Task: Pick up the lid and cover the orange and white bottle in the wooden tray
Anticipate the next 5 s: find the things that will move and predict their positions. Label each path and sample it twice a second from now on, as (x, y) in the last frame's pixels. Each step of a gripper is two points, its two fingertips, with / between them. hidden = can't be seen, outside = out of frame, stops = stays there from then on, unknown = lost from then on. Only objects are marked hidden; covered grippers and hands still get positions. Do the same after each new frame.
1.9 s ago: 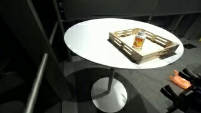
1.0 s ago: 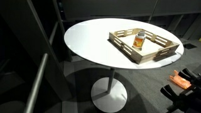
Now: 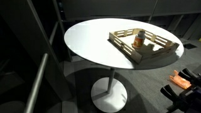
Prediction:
white bottle lid: hidden hidden hidden hidden hidden hidden hidden hidden hidden (142, 30) (145, 24)
gripper: outside (157, 3)/(152, 2) (156, 3)/(150, 2) (152, 10)/(146, 10) (147, 20)/(142, 21) (146, 30)/(142, 33) (146, 34)/(142, 38) (144, 36)/(139, 40) (143, 39)/(140, 41) (142, 35)/(140, 37) (146, 23)/(143, 24)

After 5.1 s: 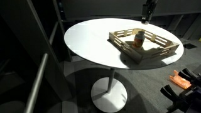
white bottle lid: (145, 23) (145, 21) (144, 23) (144, 28) (143, 31) stops
gripper: (146, 22)/(143, 23) (145, 19)/(143, 20) (144, 22)/(142, 24) (145, 26)/(143, 28) (144, 29)/(142, 31) (144, 28)/(142, 31) (143, 28)/(141, 30) (143, 29)/(141, 31) (143, 29)/(141, 31) stops

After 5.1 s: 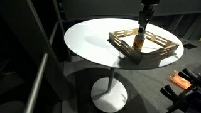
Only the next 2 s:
gripper: (143, 31)/(140, 32) (144, 31)/(140, 32) (145, 30)/(139, 32) (146, 26)/(139, 28) (152, 16)/(148, 17)

